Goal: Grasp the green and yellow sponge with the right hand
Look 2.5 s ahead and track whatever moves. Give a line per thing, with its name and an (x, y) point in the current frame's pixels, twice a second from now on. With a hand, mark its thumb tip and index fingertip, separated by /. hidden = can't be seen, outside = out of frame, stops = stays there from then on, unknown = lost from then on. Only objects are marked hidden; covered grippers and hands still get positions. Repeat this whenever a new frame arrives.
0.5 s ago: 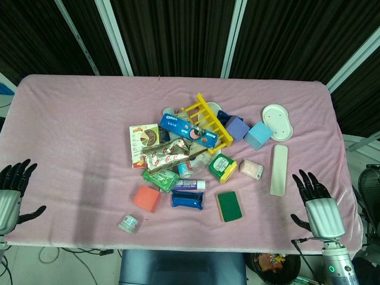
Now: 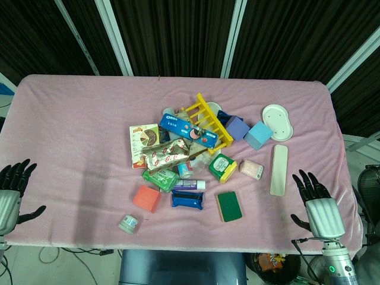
right robot hand: (292, 215)/(293, 175) (281, 219)/(280, 178) (246, 231)/(233, 191) (230, 223)/(216, 185) (224, 222)/(211, 185) (224, 222)/(221, 205)

